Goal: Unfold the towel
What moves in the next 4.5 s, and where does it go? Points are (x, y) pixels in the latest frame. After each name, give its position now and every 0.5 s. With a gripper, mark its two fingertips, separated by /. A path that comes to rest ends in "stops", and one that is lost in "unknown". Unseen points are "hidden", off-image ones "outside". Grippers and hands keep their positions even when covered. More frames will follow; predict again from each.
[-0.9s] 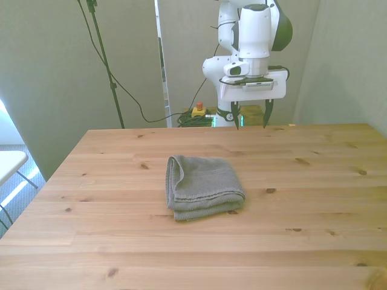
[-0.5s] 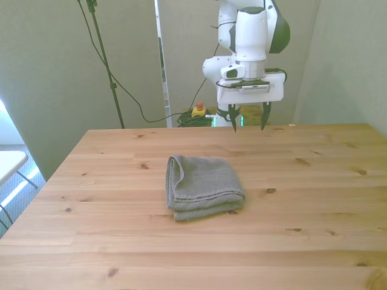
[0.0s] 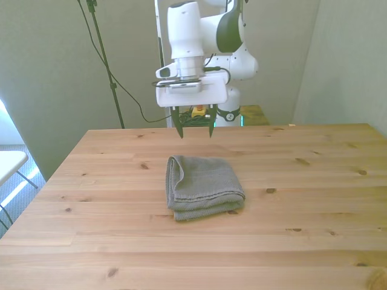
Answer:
gray towel: (203, 187) (203, 187) (203, 187) (203, 187) (204, 187) (210, 185) (229, 183) (249, 180) (255, 184) (259, 189)
robot gripper: (182, 138)/(210, 137) (165, 163)/(193, 159) (168, 167)/(190, 164) (171, 171)/(187, 168) (182, 169)/(190, 169) (222, 150)/(227, 148) (252, 149)/(257, 145) (282, 148)/(287, 142) (298, 153)/(305, 145) (310, 159)/(320, 149)

